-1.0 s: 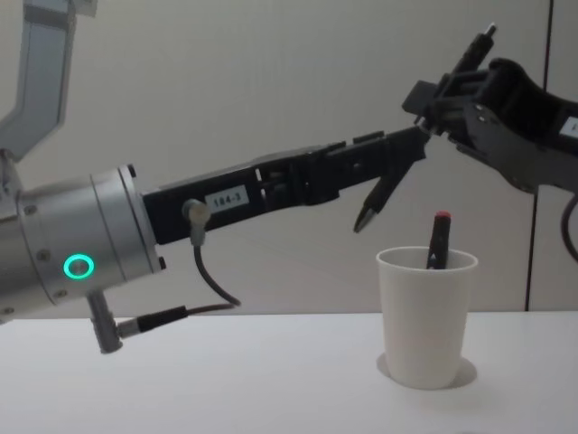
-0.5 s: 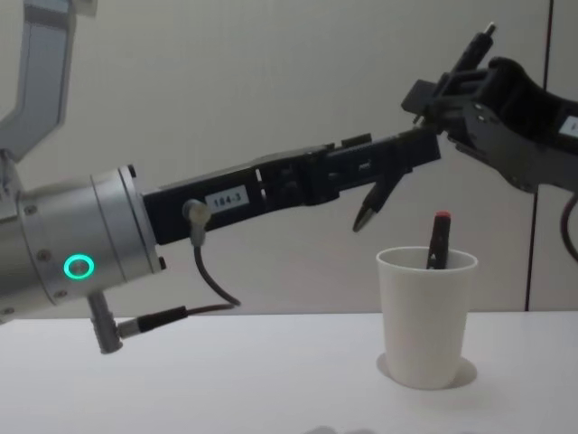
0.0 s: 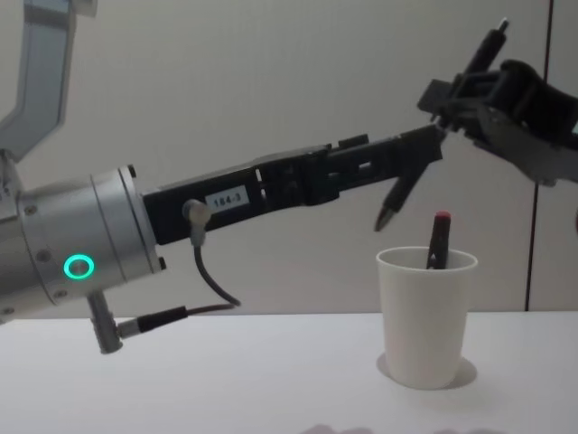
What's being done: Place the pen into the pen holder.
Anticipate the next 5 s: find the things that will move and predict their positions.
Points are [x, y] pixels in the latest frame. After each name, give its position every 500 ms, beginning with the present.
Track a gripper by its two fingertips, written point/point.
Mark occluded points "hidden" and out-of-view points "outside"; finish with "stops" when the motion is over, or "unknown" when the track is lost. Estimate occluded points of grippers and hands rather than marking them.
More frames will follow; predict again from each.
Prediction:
black retractable pen: [442, 125] [485, 113] [505, 109] [483, 131] [449, 172] hidden [441, 302] stops
left gripper: [439, 142]/[367, 147] [439, 142]/[367, 147] [439, 142]/[367, 147] [439, 142]/[367, 147] [439, 142]/[367, 147] [439, 142]/[367, 147] [439, 142]/[367, 147] [439, 142]/[367, 147] [435, 150]/[362, 153] [425, 170]/[350, 168] [402, 197]/[325, 187]
right gripper: [424, 96]/[430, 92] [463, 90]/[469, 88] [481, 93]/[487, 91] [460, 119]/[466, 117] [427, 158]/[433, 155] [405, 184]/[428, 179] [386, 197]/[435, 186] [391, 187]/[449, 168] [406, 176]/[470, 156] [426, 173]/[497, 160] [462, 203]/[541, 191]

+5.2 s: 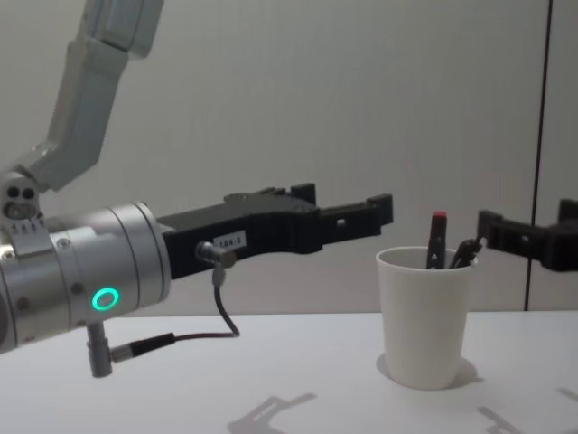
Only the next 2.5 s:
left gripper: [390, 209]/[312, 195] [353, 216]/[272, 196] [316, 223]/[233, 198] [299, 226]/[215, 197] [295, 225]/[210, 196] [291, 224]/[206, 195]
right gripper: [480, 224]/[563, 211] [487, 231]/[569, 217] [494, 237]/[575, 224] stops

